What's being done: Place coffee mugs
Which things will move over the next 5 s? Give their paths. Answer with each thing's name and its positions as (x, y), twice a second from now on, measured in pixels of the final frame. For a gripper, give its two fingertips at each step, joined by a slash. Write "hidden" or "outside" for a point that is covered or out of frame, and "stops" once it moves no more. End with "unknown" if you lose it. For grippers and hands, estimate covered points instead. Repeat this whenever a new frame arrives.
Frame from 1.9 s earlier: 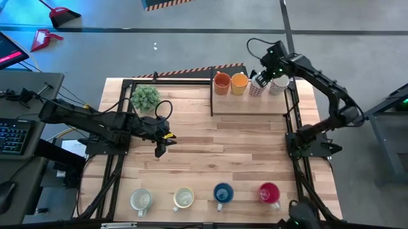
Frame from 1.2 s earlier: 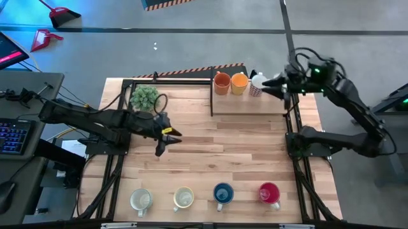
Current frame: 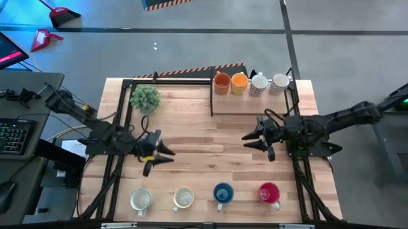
pale blue-gray mug: (141, 200) (141, 200) (141, 200) (141, 200) (141, 200) (141, 200) (141, 200) (143, 198) (156, 182) (184, 152) (204, 129)
robot's left gripper: (175, 155)/(174, 160) (172, 172)/(171, 176) (163, 184)/(162, 188) (143, 188)/(144, 192) (137, 189)/(138, 195) (137, 189)/(137, 195) (138, 191)/(138, 197) (144, 192)/(144, 195) (154, 179)/(154, 179) (184, 141)/(184, 141) (208, 121)/(208, 121)
robot's right gripper: (244, 145)/(242, 140) (241, 152)/(240, 147) (242, 154)/(241, 149) (242, 158)/(241, 153) (243, 158)/(242, 153) (243, 158)/(242, 153) (243, 159)/(242, 154) (243, 159)/(242, 154) (243, 159)/(242, 154) (245, 159)/(244, 154) (255, 159)/(253, 154)

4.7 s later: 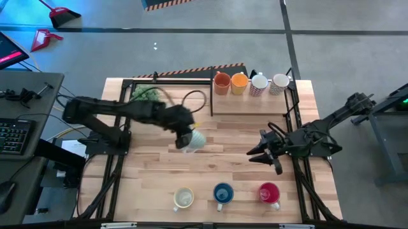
pale blue-gray mug: (194, 140) (211, 122) (224, 107) (223, 104) (222, 102) (222, 102) (222, 101) (223, 104) (225, 115) (218, 130) (218, 133)
robot's left gripper: (192, 131)/(192, 131) (212, 112)/(212, 112) (224, 99)/(224, 99) (225, 100)/(225, 101) (222, 93)/(222, 93) (223, 96)/(223, 96) (224, 93)/(224, 94) (223, 93)/(223, 93) (228, 106)/(228, 106) (220, 124)/(220, 124) (220, 125)/(220, 125)

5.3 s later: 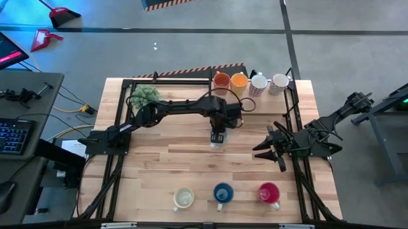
robot's left gripper: (220, 129)/(220, 130) (221, 131)/(221, 131) (221, 130)/(221, 130) (221, 128)/(221, 128) (221, 128)/(221, 128) (218, 131)/(218, 131) (218, 133)/(218, 134) (218, 131)/(218, 135) (215, 125)/(215, 130) (203, 114)/(203, 120) (181, 116)/(181, 121)
robot's right gripper: (255, 156)/(253, 150) (252, 148)/(252, 143) (242, 145)/(243, 141) (236, 144)/(238, 140) (229, 141)/(232, 137) (229, 142)/(233, 138) (229, 143)/(232, 139) (229, 144)/(232, 140) (230, 145)/(232, 140) (228, 144)/(230, 140) (221, 135)/(223, 131)

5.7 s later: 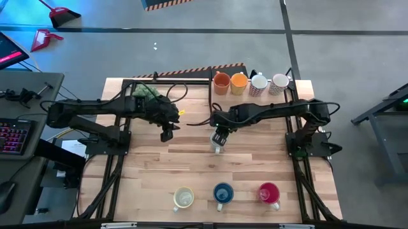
pale blue-gray mug: (219, 139) (219, 139) (219, 139) (222, 130) (225, 111) (226, 103) (225, 102) stops
robot's right gripper: (219, 131)/(222, 127) (218, 134)/(222, 128) (220, 133)/(220, 133) (224, 122)/(224, 122) (229, 102)/(229, 102) (226, 99)/(226, 99) (226, 97)/(226, 97) (226, 96)/(227, 95) (224, 95)/(226, 93) (223, 87)/(224, 85) (228, 95)/(229, 93)

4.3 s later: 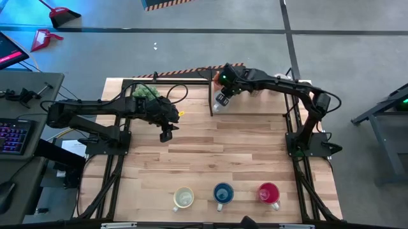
robot's left gripper: (178, 123)/(179, 128) (178, 123)/(178, 128) (178, 128)/(178, 133) (179, 153)/(178, 158) (180, 177)/(181, 181) (168, 198)/(169, 203) (171, 214)/(173, 218) (174, 207)/(176, 211) (175, 208)/(177, 212) (178, 210)/(180, 215) (184, 207)/(186, 211)
robot's right gripper: (223, 92)/(225, 90) (225, 92)/(227, 90) (239, 106)/(240, 105) (246, 127)/(246, 126) (245, 132)/(245, 131) (247, 133)/(247, 132) stops

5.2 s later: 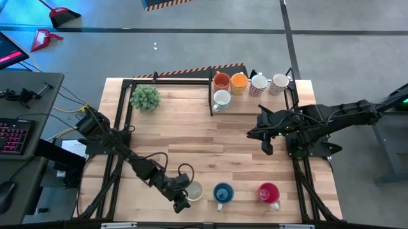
cream mug: (193, 191) (194, 190) (198, 183) (204, 173) (212, 160) (218, 147) (224, 126) (226, 122) (244, 116) (250, 108) (261, 109)
robot's left gripper: (187, 204)/(189, 208) (189, 202)/(191, 205) (194, 196)/(195, 198) (200, 185)/(201, 187) (208, 169)/(209, 171) (213, 160)/(214, 161) (222, 137)/(222, 137) (227, 137)/(228, 137) (246, 133)/(246, 133) (254, 123)/(254, 123) (264, 124)/(264, 124)
robot's right gripper: (247, 136)/(247, 135) (247, 137)/(247, 135) (247, 137)/(247, 135) (248, 138)/(248, 137) (248, 139)/(248, 137) (248, 139)/(248, 137) (253, 127)/(253, 126) (256, 124)/(256, 122) stops

